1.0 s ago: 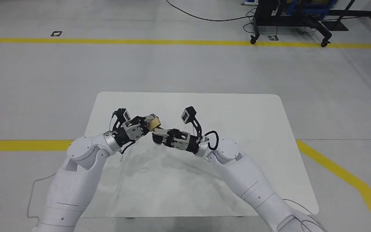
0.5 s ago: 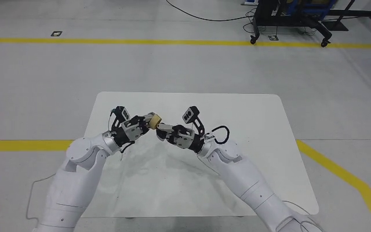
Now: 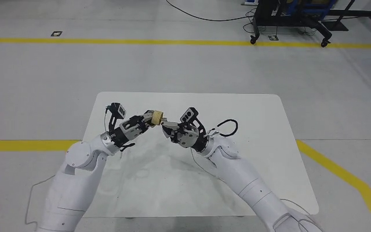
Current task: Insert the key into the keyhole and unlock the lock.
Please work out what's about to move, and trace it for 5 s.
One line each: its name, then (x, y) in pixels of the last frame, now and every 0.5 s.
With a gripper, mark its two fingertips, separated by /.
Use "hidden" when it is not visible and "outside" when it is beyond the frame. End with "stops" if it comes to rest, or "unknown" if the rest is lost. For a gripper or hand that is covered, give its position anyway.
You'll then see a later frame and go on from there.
brass padlock: (155, 117) (151, 116) (147, 115) (148, 116) (148, 115) (149, 116) (150, 117) stops
small silver key: (163, 119) (158, 121) (152, 123) (154, 124) (153, 123) (154, 124) (155, 124) stops
robot's left gripper: (161, 115)/(161, 114) (161, 114)/(161, 114) (156, 109)/(156, 109) (157, 110)/(157, 110) (155, 110)/(155, 110) (156, 111)/(156, 111) (156, 111)/(156, 111) (157, 111)/(157, 111) stops
robot's right gripper: (166, 123)/(166, 123) (169, 121)/(168, 122) (186, 109)/(161, 137) (174, 113)/(176, 119) (160, 125)/(174, 119) (155, 139)/(169, 121) (153, 135)/(163, 121) (157, 127)/(158, 126) (165, 122)/(165, 122) (165, 121)/(175, 112) (154, 148)/(173, 114)

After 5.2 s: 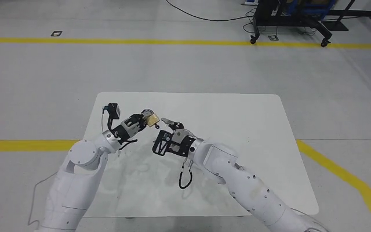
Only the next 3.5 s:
brass padlock: (151, 118) (151, 118) (153, 117) (156, 117) (162, 125) (188, 138) (192, 142) (190, 143)
small silver key: (157, 126) (157, 125) (159, 124) (165, 123) (165, 134) (192, 145) (195, 149) (192, 151)
robot's left gripper: (158, 113)/(158, 113) (158, 113)/(158, 113) (159, 114)/(159, 114) (160, 114)/(160, 114) (168, 117)/(168, 117) (196, 135)/(196, 135) (187, 140)/(201, 135) (166, 90)/(176, 74)
robot's right gripper: (156, 145)/(169, 118) (155, 134)/(163, 121) (159, 125)/(159, 125) (173, 119)/(173, 119) (189, 116)/(200, 101) (235, 130)/(261, 107) stops

